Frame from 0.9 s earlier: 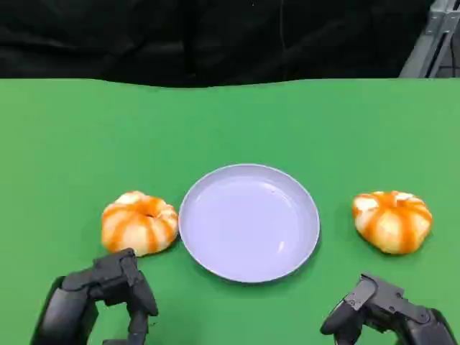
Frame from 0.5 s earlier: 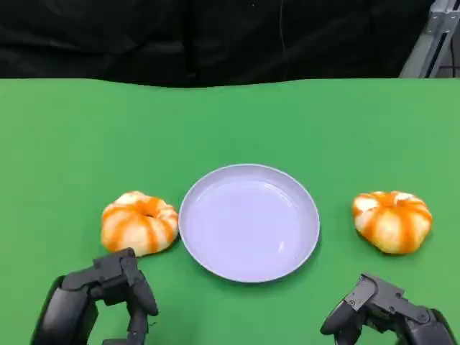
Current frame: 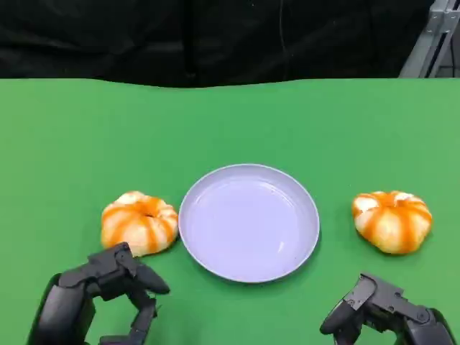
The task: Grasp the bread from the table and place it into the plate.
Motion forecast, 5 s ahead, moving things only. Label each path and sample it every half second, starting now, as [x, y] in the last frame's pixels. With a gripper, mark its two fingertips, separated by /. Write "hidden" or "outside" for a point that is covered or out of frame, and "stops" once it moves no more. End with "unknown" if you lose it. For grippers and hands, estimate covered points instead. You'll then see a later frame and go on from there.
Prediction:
orange striped bread roll: [139, 223] [139, 223] [139, 223] [139, 223] [139, 223] [154, 205] [168, 187] [226, 205] [254, 202] [259, 207] [259, 209]
left gripper: [138, 293]/[167, 291] [142, 278]/[160, 255] [146, 262]/[152, 220] [148, 249]/[146, 193] [140, 246]/[144, 203] [148, 225]/[157, 188] [156, 204]/[170, 172] [210, 223]/[229, 189] [233, 230]/[257, 171] [229, 230]/[251, 166] [207, 241]/[221, 183]
right gripper: [345, 335]/[322, 331] [341, 335]/[318, 331] [338, 336]/[313, 332] [334, 336]/[309, 332] [331, 334]/[305, 330] [333, 330]/[307, 325] [335, 326]/[309, 321] [331, 328]/[305, 323] [327, 330]/[301, 325] stops

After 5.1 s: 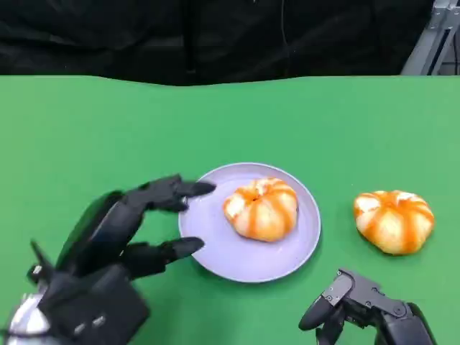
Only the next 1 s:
left gripper: [202, 244]/[214, 187] [146, 307]/[161, 280] [135, 300]/[152, 293]
right gripper: [327, 331]/[301, 327] [336, 334]/[310, 329] [338, 338]/[312, 333]

